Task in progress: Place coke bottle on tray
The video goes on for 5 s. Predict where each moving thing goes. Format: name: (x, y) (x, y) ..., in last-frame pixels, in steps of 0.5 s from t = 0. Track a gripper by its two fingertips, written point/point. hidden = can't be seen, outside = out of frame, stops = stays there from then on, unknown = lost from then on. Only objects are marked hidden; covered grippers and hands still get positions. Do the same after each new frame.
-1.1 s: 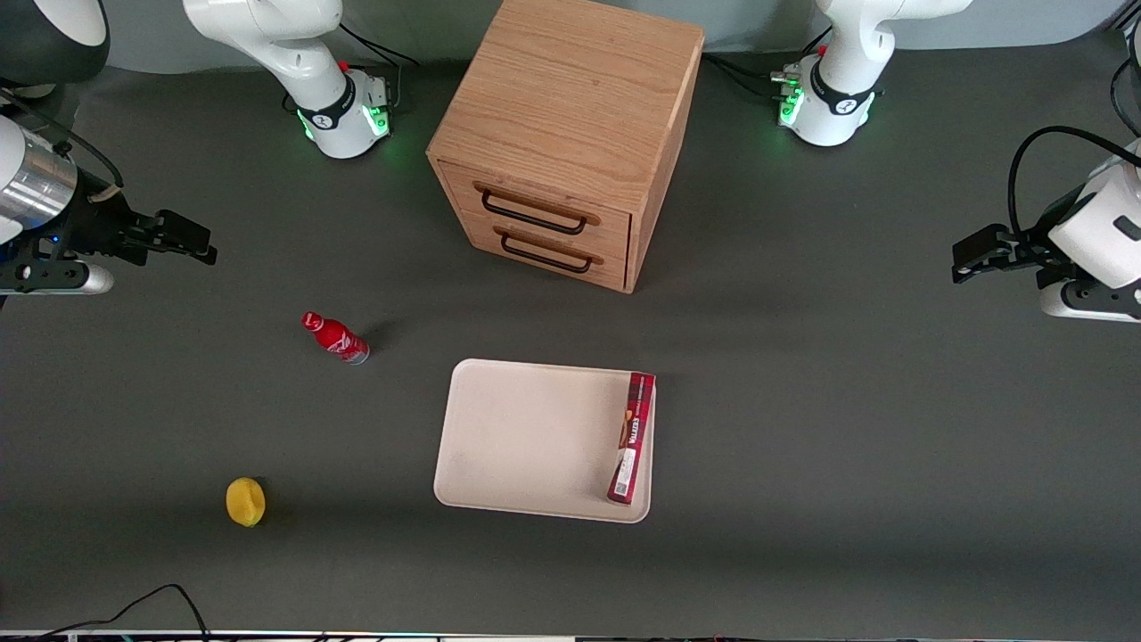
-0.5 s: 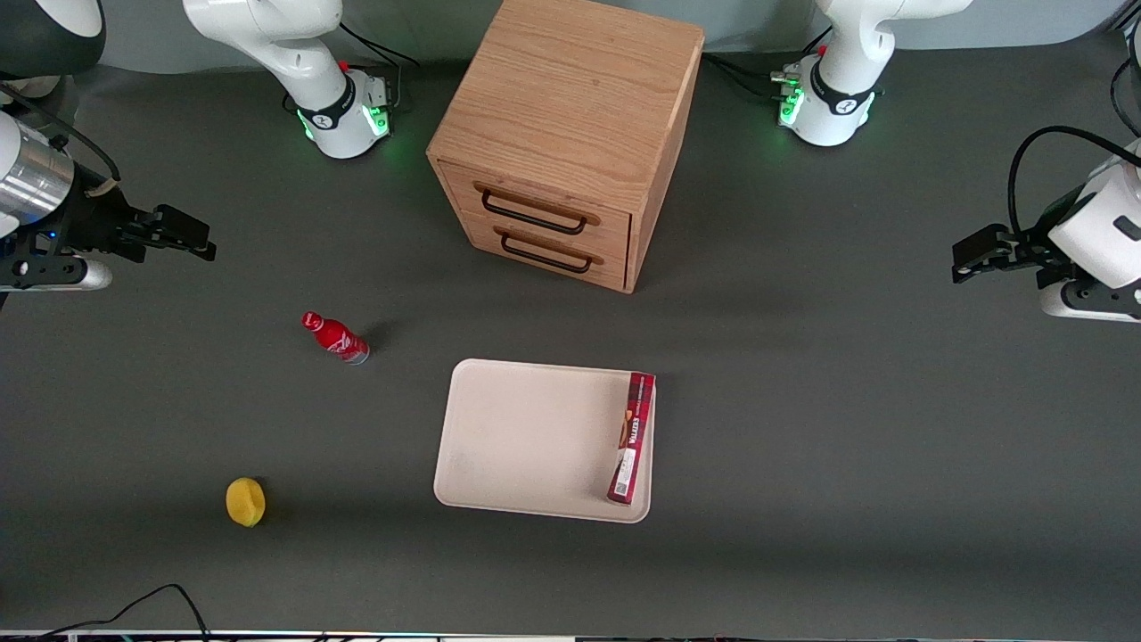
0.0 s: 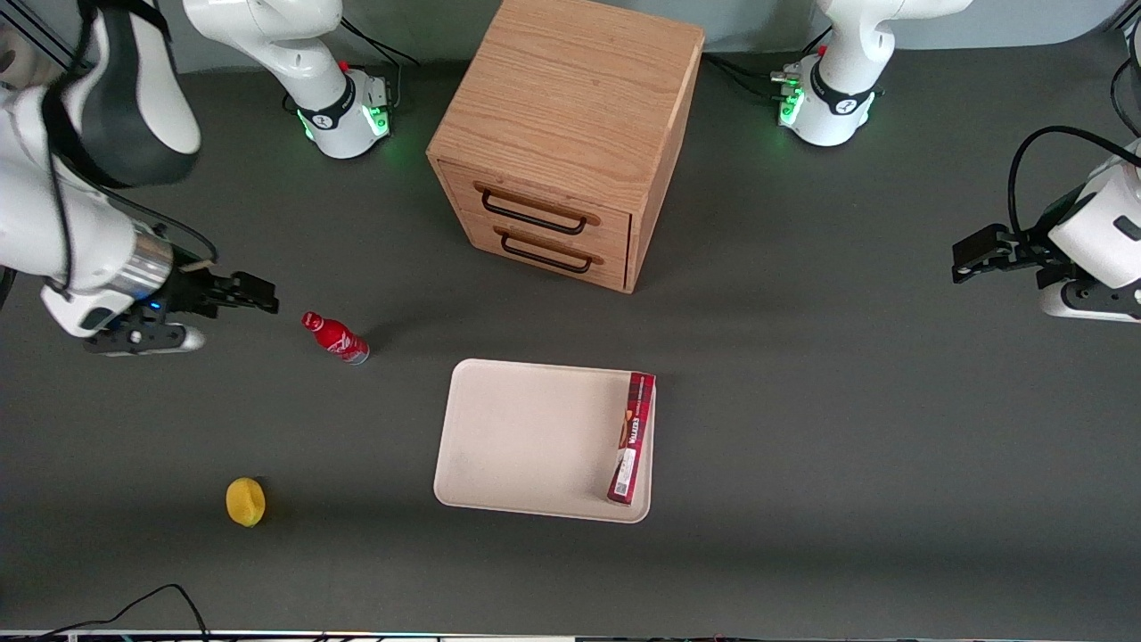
red coke bottle: (337, 339) (337, 339) (337, 339) (337, 339) (331, 335) (296, 311) (234, 275) (279, 314) (403, 396) (440, 431) (456, 448)
gripper: (221, 312)/(277, 308) (271, 330)/(321, 325) (288, 322)/(335, 317) (296, 319)/(333, 315) (308, 320)/(324, 318) (263, 291)/(281, 289) (174, 236)/(196, 233) (236, 286)/(257, 288) (370, 376)/(390, 381) (438, 422)/(457, 426) (442, 436)/(460, 439)

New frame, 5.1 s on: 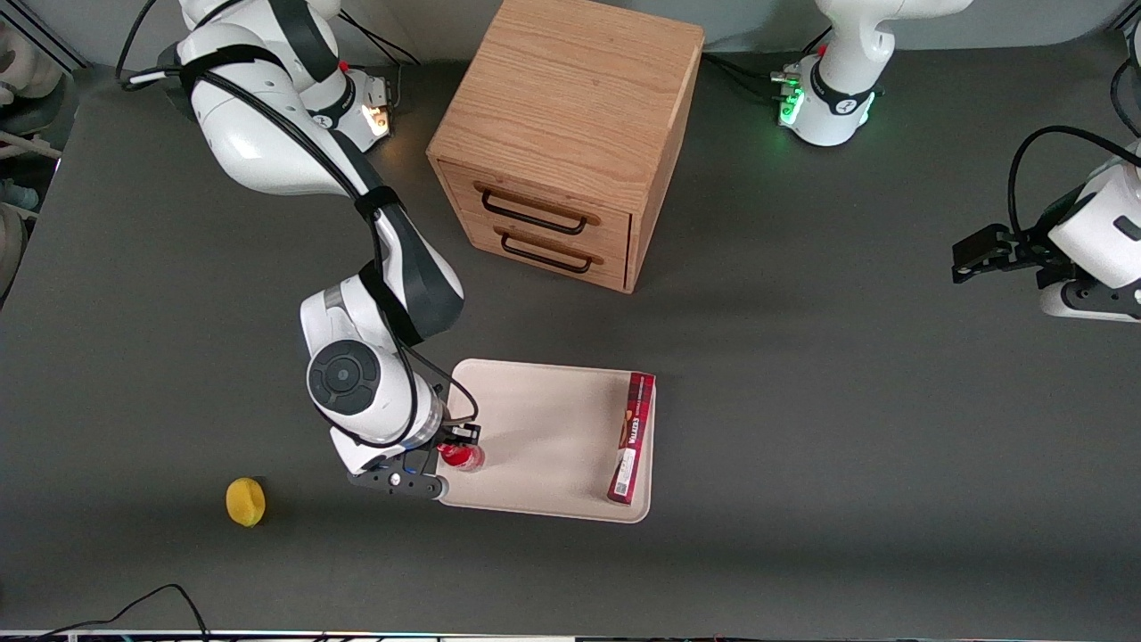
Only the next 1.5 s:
gripper: (442, 437)/(462, 441) (407, 424)/(462, 433) (307, 349)/(369, 355) (207, 246)/(269, 242)

